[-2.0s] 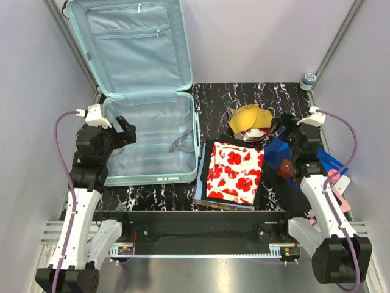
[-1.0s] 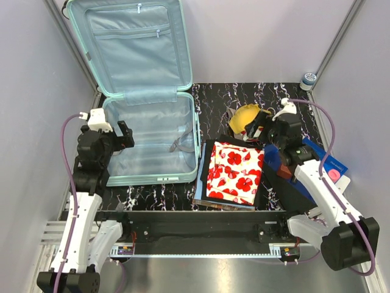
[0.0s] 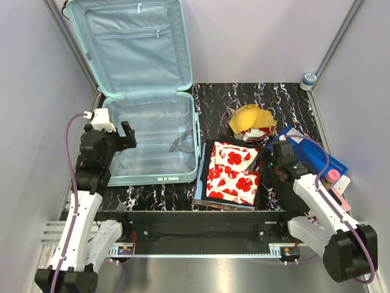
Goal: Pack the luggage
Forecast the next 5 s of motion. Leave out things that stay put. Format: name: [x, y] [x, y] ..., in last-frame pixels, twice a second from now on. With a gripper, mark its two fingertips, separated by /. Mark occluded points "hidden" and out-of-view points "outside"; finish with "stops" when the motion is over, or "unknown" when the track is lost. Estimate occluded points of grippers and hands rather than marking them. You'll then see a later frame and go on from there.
white cloth with red flowers: [235, 173] [233, 173] [233, 173] [231, 173] [230, 173] [230, 173] [230, 173] [230, 173] [230, 173] [230, 173] [227, 167]
robot's right gripper: [247, 169]/[260, 177] [248, 170]/[257, 176] [249, 171]/[258, 176] [248, 172]/[257, 176] [247, 174]/[254, 175] [246, 173]/[256, 175] [244, 174]/[256, 177] [242, 176]/[255, 179] [241, 178]/[255, 181] [245, 179]/[247, 180] [240, 172]/[242, 173]

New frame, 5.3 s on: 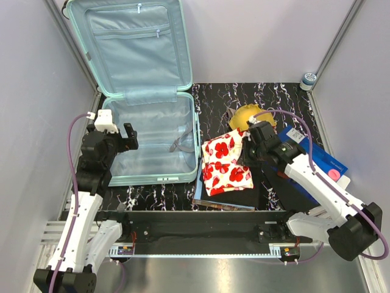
white cloth with red flowers: [226, 163] [227, 161] [223, 150] [200, 125] [170, 114] [159, 124] [158, 130] [164, 128] [169, 126] stops
robot's right gripper: [238, 163]/[240, 163] [235, 153]/[237, 153] [227, 139]/[229, 139] [207, 113]/[208, 113] [174, 103]/[175, 103] [157, 116]/[158, 116] [169, 130]/[170, 130] [176, 128]/[178, 128] [183, 122]/[185, 122] [172, 121]/[187, 121] [178, 116]/[194, 116]

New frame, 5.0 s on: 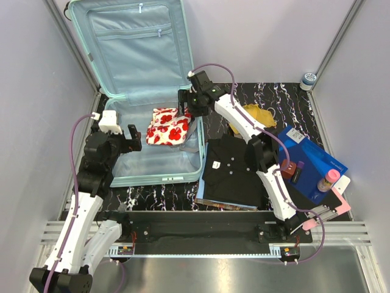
robot's right gripper: [178, 116]/[194, 116] [178, 117]/[193, 116] [176, 124]/[191, 122] [174, 127]/[188, 125] [176, 132]/[185, 131] [177, 130]/[180, 130] [168, 125]/[181, 124] [172, 121]/[186, 120] [173, 133]/[184, 132] [174, 140]/[185, 139] [176, 141]/[177, 141]

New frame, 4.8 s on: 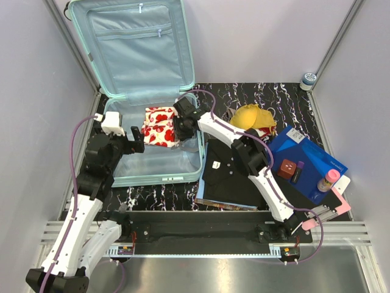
white cloth with red flowers: [161, 127] [161, 127] [162, 127] [166, 129] stops
robot's right gripper: [175, 141]/[180, 140] [175, 140]/[177, 140] [174, 135]/[176, 135] [178, 137]/[186, 137] [173, 134]/[187, 134] [192, 143]/[208, 142] [234, 157]/[249, 160] [248, 173]/[261, 178] [254, 168]/[266, 174] [254, 169]/[262, 173] [254, 168]/[259, 170]

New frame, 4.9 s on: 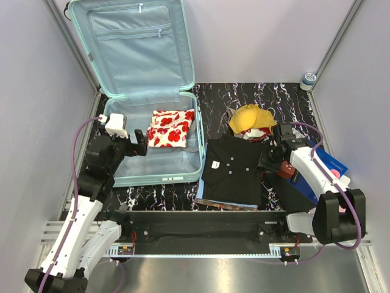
black buttoned shirt: [233, 170] [233, 170] [232, 170] [235, 164] [245, 144] [227, 124] [183, 112] [161, 119] [156, 126] [158, 131] [162, 135]
robot's right gripper: [255, 168]/[259, 170] [253, 168]/[260, 172] [252, 170]/[257, 173] [254, 165]/[254, 165] [254, 135]/[254, 135] [234, 108]/[234, 108] [186, 92]/[186, 92] [158, 102]/[158, 102] [150, 106]/[150, 106] [155, 120]/[155, 120] [176, 123]/[176, 123]

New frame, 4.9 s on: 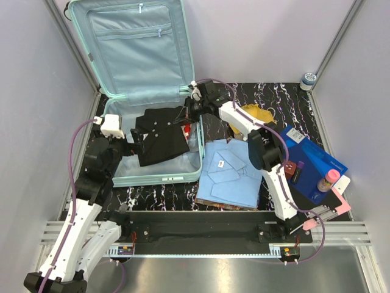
black buttoned shirt: [161, 135] [166, 134] [168, 134] stops
robot's right gripper: [175, 124]/[175, 124] [183, 125]/[183, 125] [184, 121]/[193, 123] [169, 108]/[182, 109] [173, 128]/[186, 128] [170, 129]/[184, 129] [196, 131]/[212, 131] [242, 166]/[257, 172] [250, 170]/[263, 176] [250, 172]/[260, 177] [253, 174]/[253, 174]

